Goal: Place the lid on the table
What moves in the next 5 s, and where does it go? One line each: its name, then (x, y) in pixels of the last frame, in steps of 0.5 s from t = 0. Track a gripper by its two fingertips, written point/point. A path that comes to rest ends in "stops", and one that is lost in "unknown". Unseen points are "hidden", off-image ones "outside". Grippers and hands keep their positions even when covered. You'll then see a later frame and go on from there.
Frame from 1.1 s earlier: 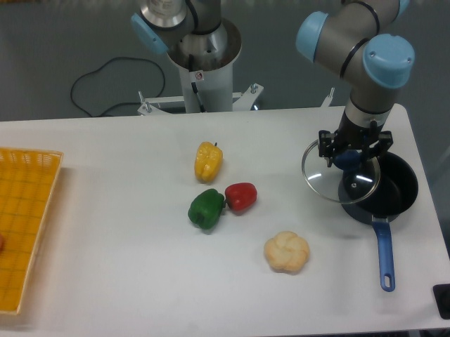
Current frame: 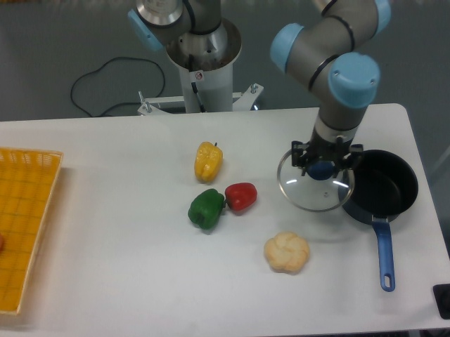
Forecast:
glass lid with blue knob: (316, 178) (295, 178) (292, 173) (290, 171) (282, 168) (277, 165) (276, 166) stops
gripper: (333, 173)/(310, 172) (307, 174)/(285, 172) (306, 170)/(285, 168) (304, 168)/(283, 165) (292, 166)/(273, 163) (287, 161)/(268, 158) (287, 162)/(268, 159) (287, 164)/(268, 162) stops

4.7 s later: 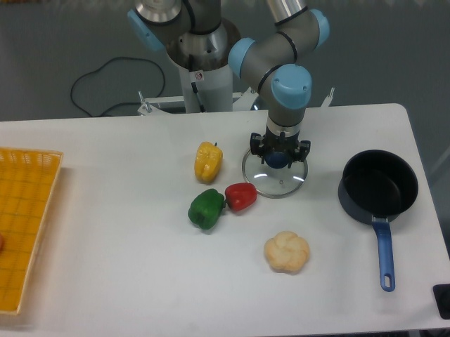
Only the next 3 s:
gripper: (286, 165)/(266, 162) (288, 165)/(265, 162) (286, 166)/(264, 163) (291, 166)/(261, 162) (297, 166)/(263, 161) (328, 169)/(289, 165) (352, 162)/(315, 143)

